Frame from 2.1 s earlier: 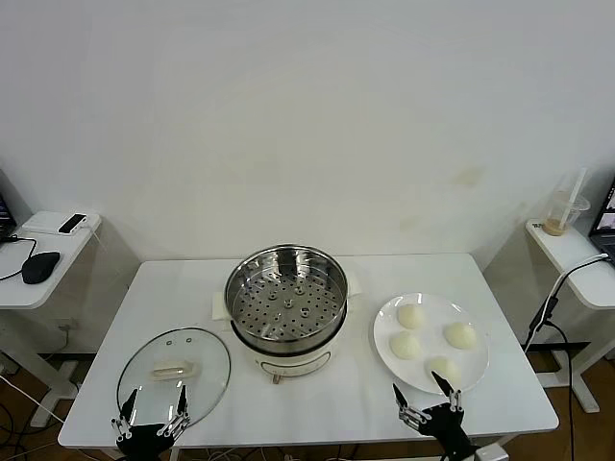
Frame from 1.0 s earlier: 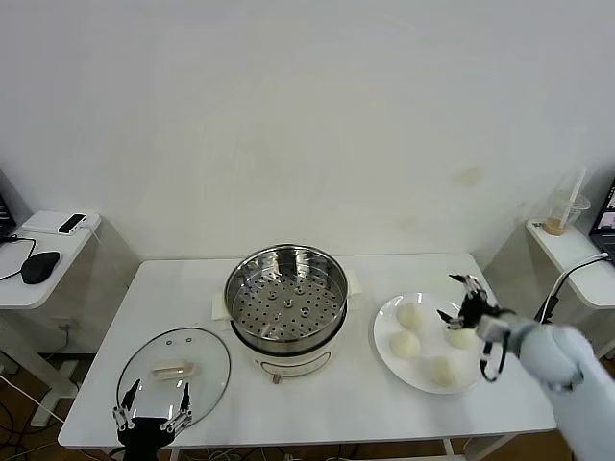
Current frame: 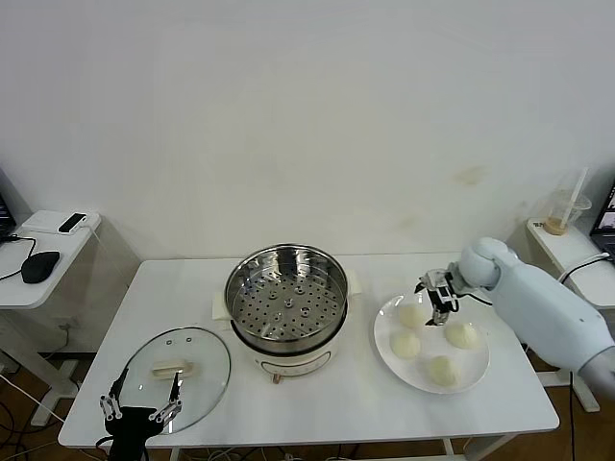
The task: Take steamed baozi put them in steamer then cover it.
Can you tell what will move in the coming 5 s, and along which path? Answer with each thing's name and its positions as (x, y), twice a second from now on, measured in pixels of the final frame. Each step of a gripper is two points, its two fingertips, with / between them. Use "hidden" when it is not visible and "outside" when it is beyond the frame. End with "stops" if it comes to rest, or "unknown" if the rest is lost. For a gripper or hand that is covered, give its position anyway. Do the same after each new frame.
white baozi: (411, 316) (411, 316) (412, 314) (414, 310) (411, 284) (377, 241) (312, 246) (291, 268) (280, 274) stops
robot's left gripper: (127, 370)/(176, 373) (124, 370)/(174, 373) (121, 369)/(171, 372) (123, 369)/(172, 372) (128, 366)/(177, 370) (124, 365)/(174, 368) (115, 366)/(166, 369) (106, 366)/(158, 368) (105, 364)/(157, 366) (110, 359)/(162, 362) (115, 351)/(166, 355)
robot's right gripper: (417, 297)/(426, 327) (413, 299)/(422, 329) (410, 304)/(418, 330) (412, 301)/(419, 323) (408, 257)/(416, 280) (348, 216)/(357, 241) (295, 247)/(312, 268) (275, 263)/(297, 276) (269, 268)/(296, 280) (280, 242)/(308, 262) (349, 227)/(367, 259)

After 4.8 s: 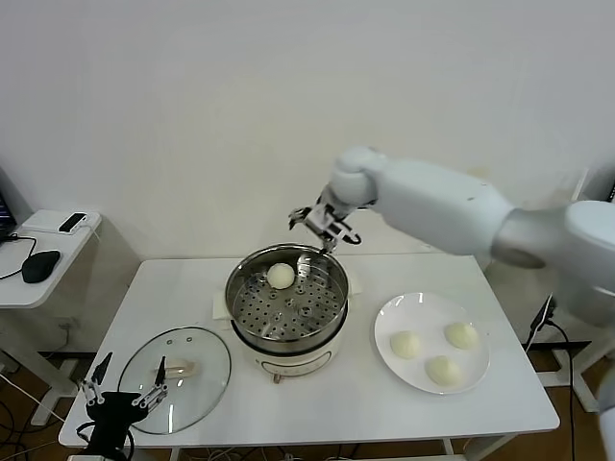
white baozi: (406, 345) (406, 345) (406, 345) (406, 345) (406, 345) (408, 338) (406, 302) (367, 253) (292, 265) (260, 292) (256, 302)
robot's left gripper: (113, 354)/(164, 358) (119, 348)/(169, 353) (119, 347)/(169, 352) (115, 347)/(165, 352) (113, 348)/(163, 353) (113, 347)/(164, 351) (116, 341)/(166, 347) (115, 338)/(165, 343) (109, 336)/(160, 341) stops
robot's right gripper: (314, 222)/(336, 251) (395, 255)/(410, 289) (416, 304)/(430, 339) (405, 328)/(418, 361) (400, 333)/(411, 361) (404, 327)/(413, 351) (403, 276)/(411, 300) (341, 235)/(348, 262) (277, 264)/(282, 290) (256, 285)/(259, 311) (258, 279)/(263, 312)

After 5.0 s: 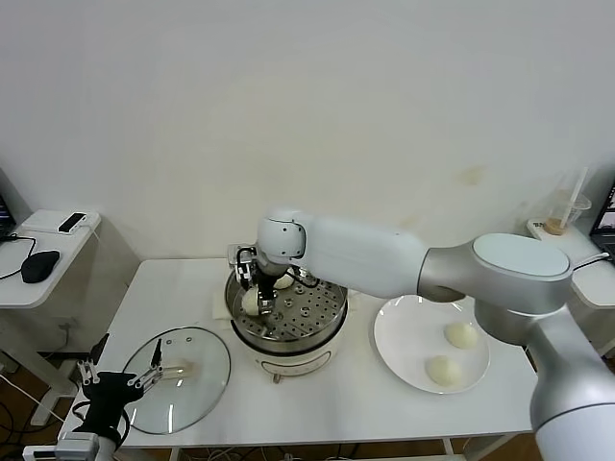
white baozi: (443, 371) (443, 371) (443, 371) (443, 371) (443, 371) (444, 371) (444, 371) (417, 330) (390, 290) (362, 250) (321, 283)
robot's left gripper: (108, 335)/(159, 340) (113, 331)/(164, 336) (123, 334)/(173, 340) (126, 340)/(176, 346) (123, 344)/(172, 350) (121, 345)/(171, 350) (121, 344)/(171, 349) (121, 342)/(170, 348) (119, 342)/(170, 347) (110, 343)/(161, 348) (99, 344)/(152, 348)
robot's right gripper: (258, 279)/(263, 312) (300, 254)/(313, 287) (388, 272)/(405, 307) (439, 331)/(456, 368) (450, 353)/(467, 389) (444, 353)/(458, 388) (442, 359)/(452, 386) (447, 343)/(456, 368) (426, 280)/(432, 304) (347, 241)/(357, 266) (289, 281)/(305, 303)

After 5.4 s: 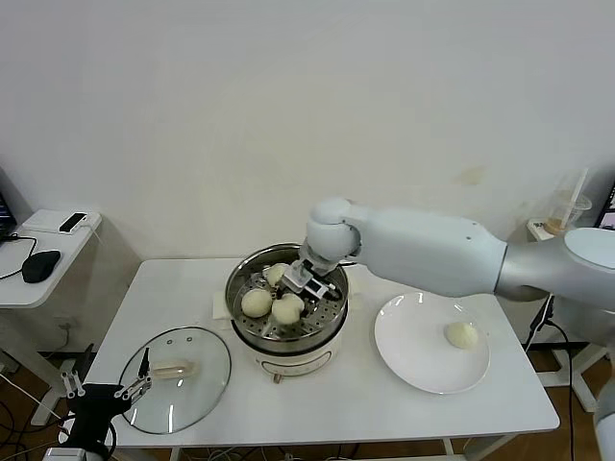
white baozi: (287, 309) (289, 315) (291, 320) stops
white baozi: (461, 335) (461, 335) (461, 335) (461, 335) (461, 335) (461, 335) (461, 335) (461, 335) (461, 332) (459, 319) (433, 285)
robot's left gripper: (93, 346)/(146, 349) (91, 345)/(145, 348) (91, 344)/(145, 348) (93, 339)/(146, 343) (100, 333)/(153, 338) (103, 338)/(155, 343) (102, 340)/(153, 346) (103, 341)/(154, 346) (105, 343)/(157, 348) (105, 342)/(157, 347) (104, 337)/(156, 343)
robot's right gripper: (280, 303)/(301, 320) (283, 316)/(307, 330) (277, 300)/(310, 319) (301, 253)/(327, 280) (388, 247)/(403, 280) (453, 285)/(464, 319) (468, 311)/(477, 344) (461, 315)/(470, 347) (460, 321)/(467, 346) (463, 314)/(469, 335) (428, 255)/(434, 278)

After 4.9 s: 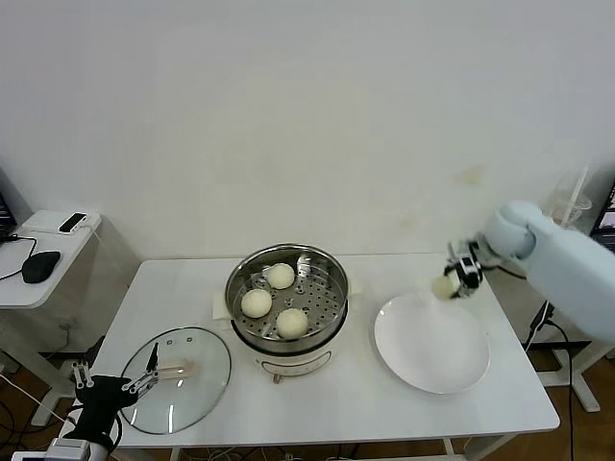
white baozi: (446, 286) (384, 281) (322, 277) (310, 289) stops
robot's left gripper: (104, 338)/(156, 344) (106, 336)/(157, 341) (100, 335)/(152, 340) (98, 334)/(150, 339) (98, 333)/(150, 338) (101, 329)/(154, 334) (104, 325)/(157, 331) (111, 324)/(163, 331) (114, 331)/(155, 350) (147, 359)/(164, 383) (159, 357)/(168, 381)
robot's right gripper: (441, 270)/(447, 292) (362, 231)/(368, 256) (316, 261)/(321, 285) (315, 279)/(318, 302) (317, 278)/(321, 304) (319, 263)/(322, 297) (316, 234)/(309, 271) (354, 209)/(329, 241) (458, 249)/(419, 265) (523, 304)/(478, 312) (534, 328)/(488, 334)

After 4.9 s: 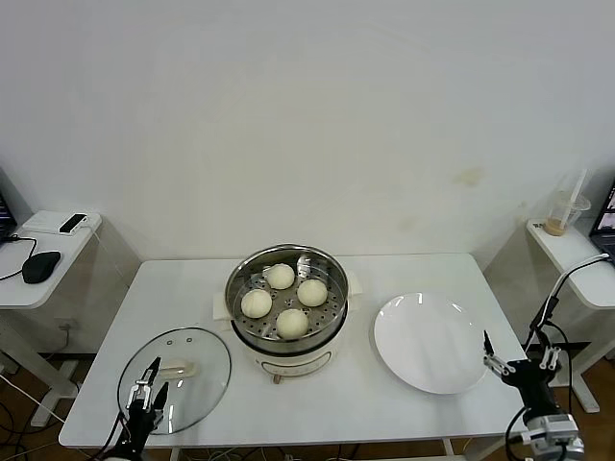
round glass lid: (174, 380) (174, 380) (174, 380) (173, 380) (169, 373) (151, 358) (153, 336) (174, 314) (195, 291) (230, 276) (264, 276)
robot's left gripper: (158, 359)/(168, 383) (163, 350)/(169, 374) (162, 339)/(167, 362) (162, 337)/(167, 355) (164, 339)/(165, 342) (146, 325)/(147, 327) (109, 299)/(110, 301) (120, 270)/(122, 272) (170, 249)/(172, 252) (217, 236)/(218, 239) (260, 238)/(260, 241)
robot's right gripper: (533, 325)/(487, 331) (537, 340)/(490, 345) (534, 347)/(488, 353) (532, 349)/(486, 356) (529, 347)/(483, 353) (522, 343)/(476, 351) (515, 342)/(470, 350) (509, 340)/(464, 349) (495, 344)/(452, 354) (476, 348)/(436, 359) (462, 351)/(423, 362)

